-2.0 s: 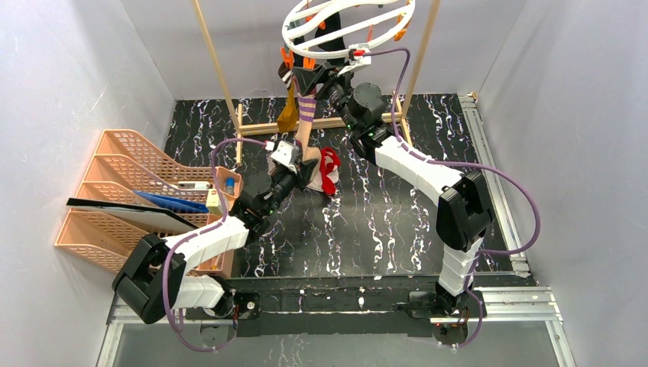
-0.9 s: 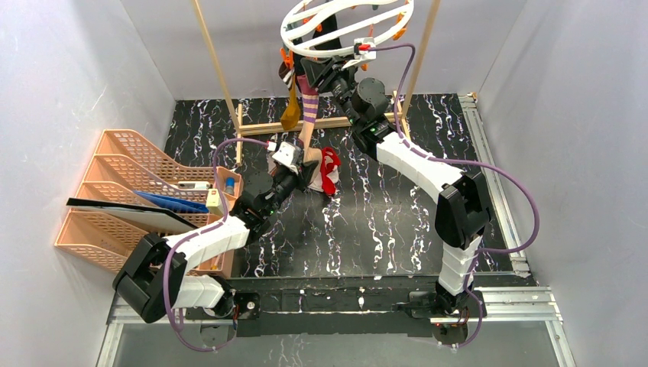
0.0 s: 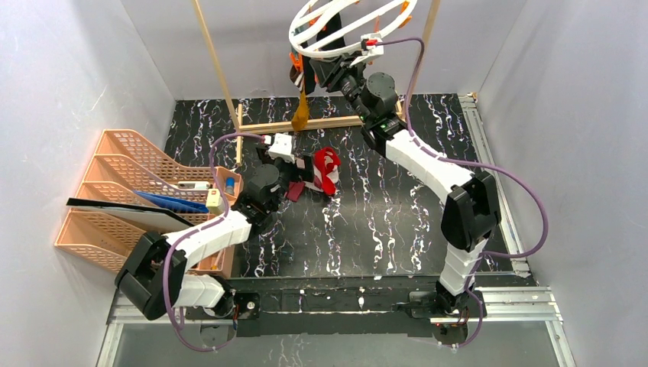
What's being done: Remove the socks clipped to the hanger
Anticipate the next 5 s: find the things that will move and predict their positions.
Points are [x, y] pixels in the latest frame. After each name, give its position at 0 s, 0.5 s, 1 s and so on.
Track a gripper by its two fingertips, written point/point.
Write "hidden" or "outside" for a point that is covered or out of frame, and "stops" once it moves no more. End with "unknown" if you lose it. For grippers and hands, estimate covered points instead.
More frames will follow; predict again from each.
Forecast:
white round clip hanger: [353, 13] [364, 11] [381, 7] [377, 8] [366, 13] stops
mustard yellow sock: [300, 101] [328, 107] [346, 102] [341, 106] [324, 107] [341, 119] [345, 121] [345, 123] [345, 125] [344, 136] [339, 159]
black sock: [309, 61] [304, 80] [331, 81] [322, 75] [315, 52] [319, 87] [308, 68] [310, 78] [314, 79] [312, 82] [312, 74]
black sock: [330, 35] [316, 70] [348, 63] [336, 59] [333, 34] [323, 58] [310, 52] [313, 63] [316, 62] [316, 66] [314, 60]
robot's left gripper: [283, 148]/[313, 154] [287, 131]/[319, 136] [310, 122]/[336, 128] [332, 120]/[353, 128] [343, 124]/[344, 124] [335, 136]/[336, 136] [351, 153]/[352, 154] [351, 156]/[352, 157] stops
robot's right gripper: [312, 60]/[318, 59] [332, 53]/[338, 51] [361, 49]/[367, 48] [366, 50]/[372, 49] [364, 51]/[378, 49] [361, 80]/[382, 80] [343, 97]/[364, 92] [345, 88]/[371, 84] [336, 83]/[358, 77] [332, 71]/[350, 66] [335, 68]/[345, 66]

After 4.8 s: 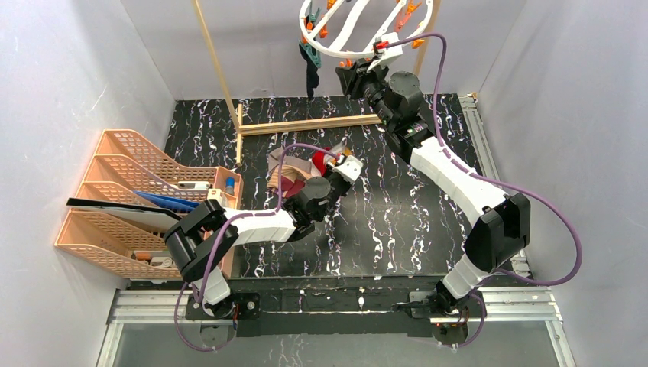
mustard yellow sock: [340, 158] [335, 162] [328, 162] [337, 174] [352, 189] stops
black sock: [311, 70] [315, 85] [312, 79] [313, 81] [315, 86] [316, 75] [311, 81] [308, 75] [309, 78] [310, 81] [312, 84]
black sock: [313, 59] [318, 63] [315, 64] [317, 68] [319, 72] [319, 64] [313, 67] [327, 50] [326, 56] [325, 61] [323, 65]
robot's left gripper: [350, 162]/[351, 162] [331, 155]/[356, 171] [314, 156]/[342, 168] [327, 166]/[349, 188] [325, 178]/[344, 201] [310, 178]/[333, 198] [305, 169]/[329, 186] stops
robot's right gripper: [336, 68]/[345, 65] [338, 66]/[345, 64] [339, 65]/[347, 63] [342, 64]/[350, 62] [349, 62]/[357, 60] [348, 67]/[378, 60] [335, 80]/[371, 73] [327, 63]/[362, 58] [321, 55]/[356, 50] [342, 50]/[377, 47] [385, 35]/[422, 37]

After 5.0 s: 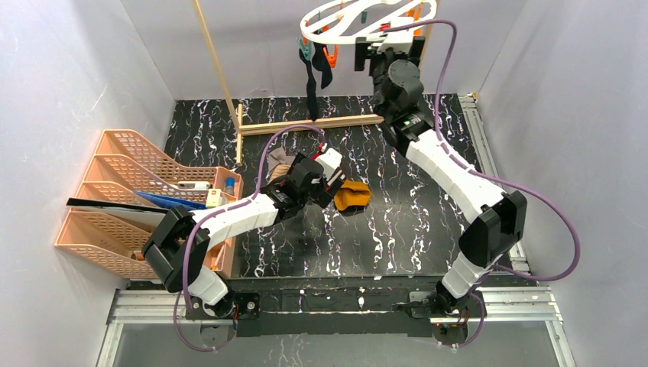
black sock: [311, 84] [328, 86] [313, 80] [314, 82] [307, 70] [314, 63] [324, 59] [329, 52] [328, 52] [324, 54] [323, 56]
black sock: [323, 65] [324, 64] [311, 63] [325, 59] [325, 51] [339, 43] [354, 41] [362, 42] [359, 41] [350, 40] [347, 40]
robot's left gripper: [302, 172]/[327, 189] [302, 172]/[327, 189] [302, 172]/[326, 189] [288, 162]/[315, 174] [281, 132]/[308, 140] [288, 113]/[314, 121] [291, 92]/[317, 99] [293, 63]/[317, 69] [313, 71]/[313, 71] [311, 61]/[322, 66] [322, 65]/[333, 72]
robot's right gripper: [367, 41]/[403, 40] [412, 34]/[448, 41] [420, 47]/[451, 56] [416, 64]/[445, 74] [411, 72]/[439, 81] [410, 72]/[438, 81] [407, 74]/[436, 81] [401, 75]/[429, 81] [389, 76]/[418, 81] [369, 96]/[398, 97] [369, 96]/[398, 97]

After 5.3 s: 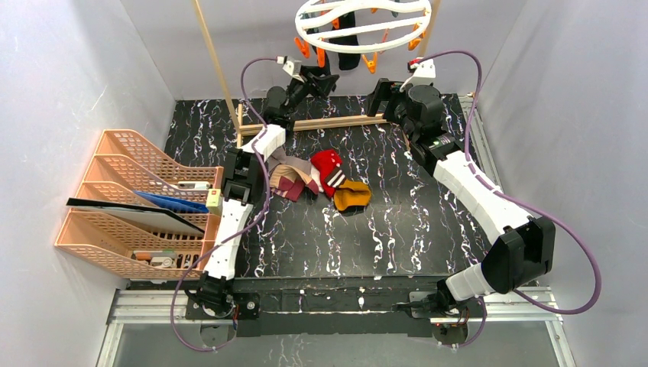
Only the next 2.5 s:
white round clip hanger: [363, 18] [365, 18] [372, 17] [370, 15] [362, 8] [346, 12]
black sock: [323, 58] [326, 60] [318, 70] [305, 90] [299, 108] [303, 123]
black sock: [347, 41] [347, 43] [349, 44] [344, 60] [286, 58] [318, 83]
robot's left gripper: [328, 68]/[338, 75] [333, 64]/[344, 71] [322, 78]/[322, 79] [293, 89]/[294, 89] [294, 120]/[295, 120] [301, 139]/[302, 139]
robot's right gripper: [369, 96]/[398, 97] [369, 96]/[398, 97] [369, 96]/[398, 97] [357, 102]/[386, 102] [332, 113]/[363, 107] [325, 112]/[357, 103]

